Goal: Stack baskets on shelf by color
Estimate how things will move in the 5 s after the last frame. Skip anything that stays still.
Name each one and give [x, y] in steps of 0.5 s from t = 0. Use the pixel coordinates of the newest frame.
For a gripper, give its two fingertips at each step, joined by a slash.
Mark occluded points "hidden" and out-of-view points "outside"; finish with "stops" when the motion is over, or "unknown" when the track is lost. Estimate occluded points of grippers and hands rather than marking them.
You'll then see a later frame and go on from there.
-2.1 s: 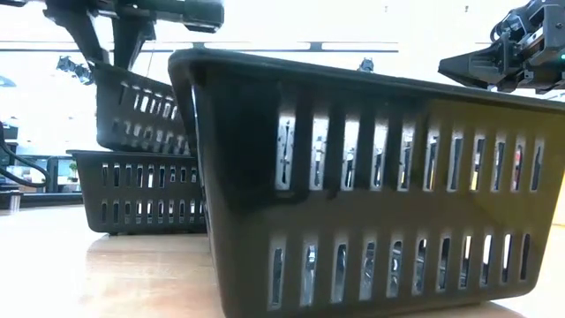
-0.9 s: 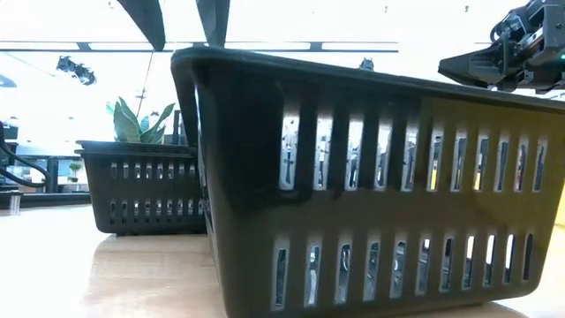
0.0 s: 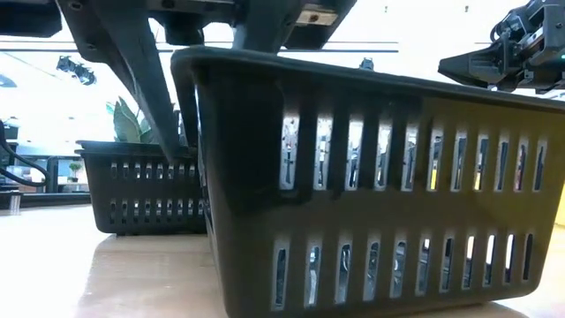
black slotted basket: [369, 185] [369, 185] [314, 123] [260, 61] [232, 71] [210, 99] [192, 121] [194, 134] [189, 144] [186, 165] [184, 178]
robot's left gripper: [251, 145]/[179, 153] [226, 176]/[197, 180] [222, 114]/[220, 114] outside [203, 54]/[202, 53] [217, 97]/[217, 94] [207, 101]/[202, 94] [194, 101]/[191, 98] [183, 115]/[182, 115] [181, 117]/[156, 115] [123, 107]/[85, 104]

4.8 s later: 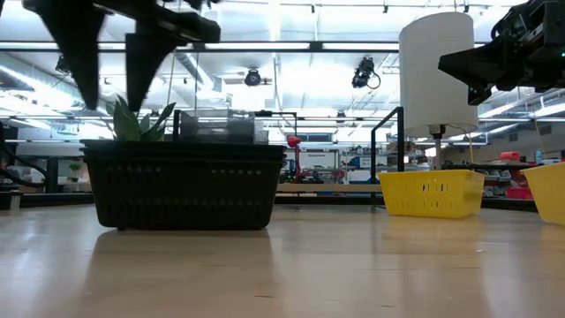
black slotted basket: [184, 185] [184, 185] [184, 185] [184, 185] [184, 185] [184, 185] [201, 179] [218, 174] [262, 126] [301, 77] [301, 100]
black slotted basket: [184, 191] [184, 191] [184, 191] [184, 191] [184, 191] [184, 191] [201, 185] [218, 180] [263, 131] [302, 81] [302, 103]
black slotted basket: [184, 178] [184, 178] [184, 178] [184, 178] [184, 178] [184, 178] [201, 173] [219, 168] [262, 120] [300, 73] [299, 97]
robot's left gripper: [133, 110]/[95, 107] [112, 103]/[69, 100] [127, 111]/[89, 106] [101, 102]/[79, 97] [107, 92]/[98, 91] [142, 141]/[99, 146] [140, 179]/[109, 184] [136, 185]/[132, 186] [201, 123]/[198, 123] [304, 68]/[303, 68] [321, 92]/[322, 92]

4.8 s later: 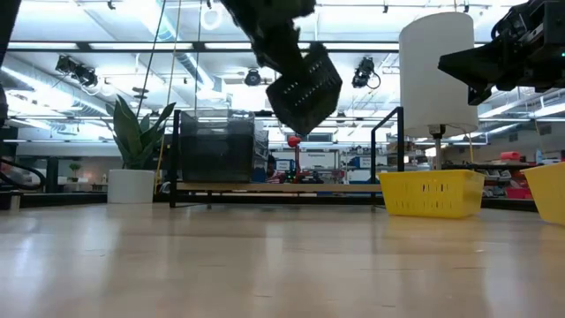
black slotted basket: [305, 89] [295, 116] [286, 144] [281, 161] stops
black slotted basket: [305, 92] [296, 119] [286, 146] [281, 164] stops
black slotted basket: [303, 87] [294, 114] [285, 141] [281, 159] stops
robot's left gripper: [309, 82]/[310, 82] [308, 132]/[308, 132] [281, 153]/[281, 153] [280, 152]/[281, 154] [292, 120]/[293, 121] [289, 47]/[290, 44] outside outside outside outside outside

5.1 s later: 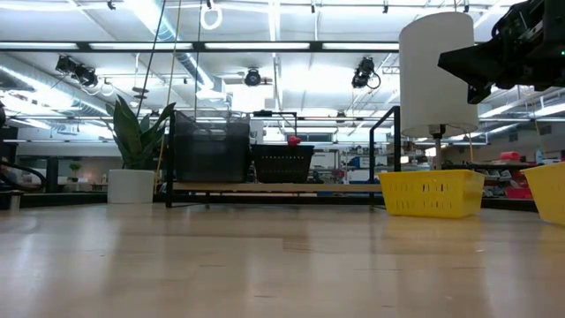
robot's left gripper: outside outside outside outside outside outside outside outside [143, 18]/[143, 15] [151, 42]/[150, 39] [150, 53]/[148, 50]

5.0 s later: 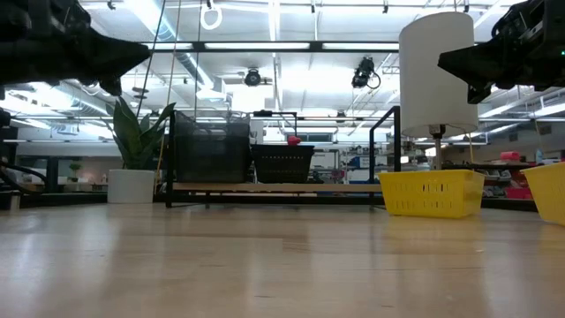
robot's left gripper: [150, 53]/[148, 50] [145, 75]/[142, 72] stops
robot's right gripper: [438, 60]/[436, 63] [438, 60]/[436, 63] [438, 60]/[436, 63] [438, 60]/[436, 63] [438, 59]/[436, 62] [457, 1]/[453, 7] [435, 33]/[433, 38] [392, 67]/[392, 71] [354, 71]/[354, 75] [357, 62]/[354, 76] [391, 77]/[378, 93]

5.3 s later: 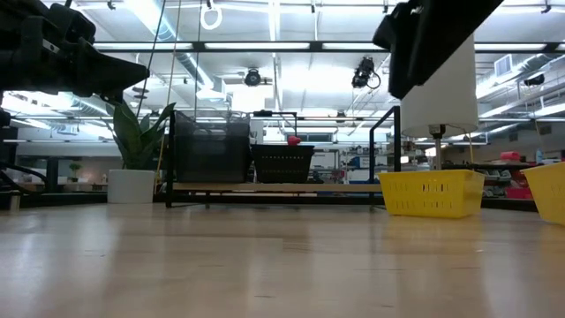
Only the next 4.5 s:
yellow slotted basket: hidden hidden hidden hidden [552, 175] [525, 143] [480, 89] [456, 100] [451, 140] [456, 169]
yellow slotted basket: [431, 193] [431, 193] [431, 193] [431, 193] [431, 193] [431, 193] [431, 193] [431, 193] [440, 194] [456, 194]
robot's right gripper: [415, 85]/[397, 99] [484, 94]/[443, 112] [550, 31]/[468, 79] outside outside [522, 129]/[521, 129] [474, 99]/[474, 99] [477, 101]/[477, 101] [472, 130]/[472, 130] [483, 162]/[483, 162]

